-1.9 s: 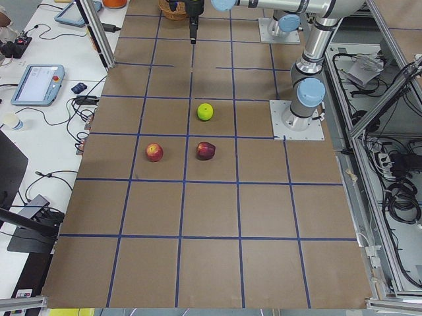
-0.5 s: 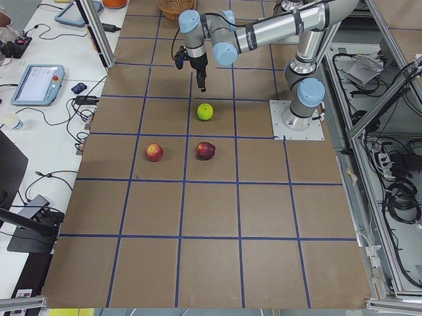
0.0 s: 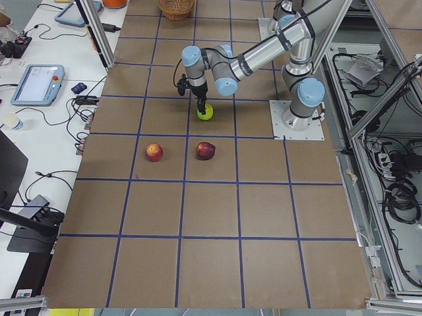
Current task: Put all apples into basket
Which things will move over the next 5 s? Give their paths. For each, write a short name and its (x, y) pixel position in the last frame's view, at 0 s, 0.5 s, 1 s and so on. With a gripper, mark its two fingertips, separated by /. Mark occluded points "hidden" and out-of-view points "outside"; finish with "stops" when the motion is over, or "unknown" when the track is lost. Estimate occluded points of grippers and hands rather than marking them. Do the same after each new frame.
green apple: (205, 112) (205, 112) (198, 94) (191, 75) (188, 64) stops
robot's left gripper: (204, 114)/(205, 101) (206, 119)/(206, 107) (202, 115)/(201, 104) (192, 85)/(189, 75) (193, 66)/(188, 57) (193, 63)/(188, 53) (185, 61)/(182, 49) (180, 75)/(181, 64) (185, 105)/(189, 93) (192, 135)/(198, 121) (200, 155)/(206, 141)
robot's right gripper: outside outside outside outside outside outside outside (200, 10)/(202, 2) (191, 29)/(194, 21) (189, 45)/(192, 36) (190, 54)/(192, 45)

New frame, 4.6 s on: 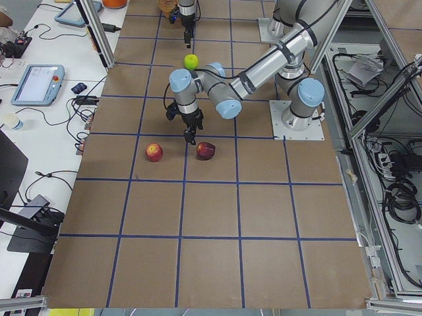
dark red apple: (206, 151) (205, 151) (204, 151) (202, 151) (195, 120) (192, 91) (191, 69) (191, 64) (192, 59) stops
robot's left gripper: (194, 144)/(201, 130) (201, 157)/(207, 142) (203, 158)/(208, 144) (199, 156)/(204, 143) (193, 128)/(196, 117) (191, 95)/(189, 85) (193, 71)/(190, 61) (198, 65)/(194, 55) (193, 61)/(190, 50) (179, 70)/(178, 58) (162, 100)/(166, 86)
robot's right gripper: (189, 49)/(192, 40) (189, 56)/(192, 48) (189, 61)/(192, 52) (189, 64)/(192, 55) (191, 67)/(193, 59) (188, 63)/(190, 55) (178, 27)/(182, 20) outside outside outside outside

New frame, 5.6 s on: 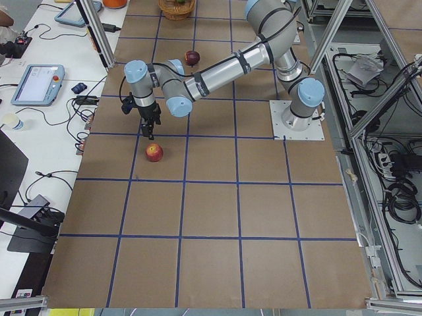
dark red apple: (192, 58) (192, 58) (192, 58) (192, 58) (192, 58) (192, 58) hidden hidden (179, 16) hidden hidden
red-yellow apple: (154, 152) (154, 152) (154, 152) (154, 152) (157, 143) (160, 134) (174, 115) (186, 91) (194, 69) (194, 64) (192, 62)
robot's left gripper: (152, 139)/(159, 125) (151, 155)/(157, 140) (152, 157)/(158, 143) (153, 159)/(160, 144) (154, 159)/(160, 146) (155, 149)/(160, 137) (175, 120)/(177, 109) (191, 94)/(191, 84) (199, 72)/(196, 63) (201, 65)/(198, 56) (198, 63)/(194, 54)
robot's right gripper: outside (181, 8)/outside (186, 31)/(188, 21) (189, 48)/(191, 38) (192, 58)/(193, 48) (190, 62)/(191, 52) (192, 66)/(193, 56) (192, 63)/(193, 55) (180, 35)/(183, 27) (176, 5)/outside (178, 1)/outside

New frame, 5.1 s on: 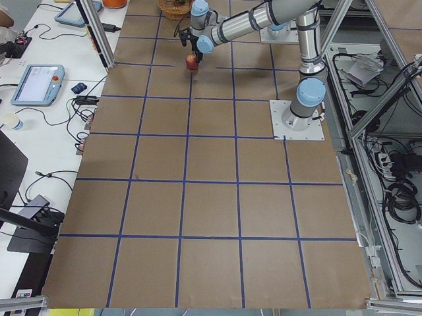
red-yellow apple: (192, 62) (191, 61) (191, 61) (191, 61) (191, 61) (191, 61) (191, 61) (191, 61) (191, 61) (190, 59) (187, 51)
robot's left gripper: (197, 63)/(194, 53) (197, 58)/(193, 46) (198, 52)/(200, 40) (202, 48)/(205, 34) (199, 45)/(202, 32) (200, 45)/(202, 31) (203, 45)/(204, 32) stops
robot's right gripper: (178, 1)/outside (180, 5)/outside (182, 3)/outside outside (182, 4)/outside (184, 31)/(188, 22) (184, 46)/(189, 37) (187, 59)/(192, 50) (188, 63)/(194, 53) (189, 65)/(194, 56) (188, 65)/(192, 57)

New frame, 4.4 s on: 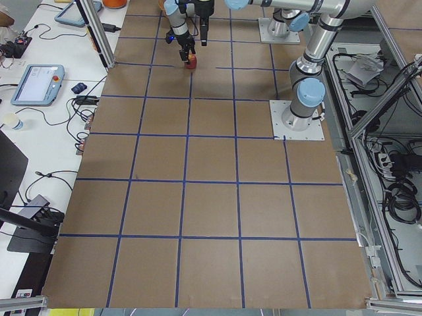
red-yellow apple: (191, 61) (188, 53) (185, 46) (180, 25) (179, 12) (178, 3) (175, 3) stops
robot's right gripper: (190, 65)/(195, 55) (188, 66)/(193, 57) (185, 58)/(189, 51) (178, 25)/(183, 19) (178, 4)/outside (176, 2)/outside (176, 5)/outside (175, 1)/outside outside outside outside

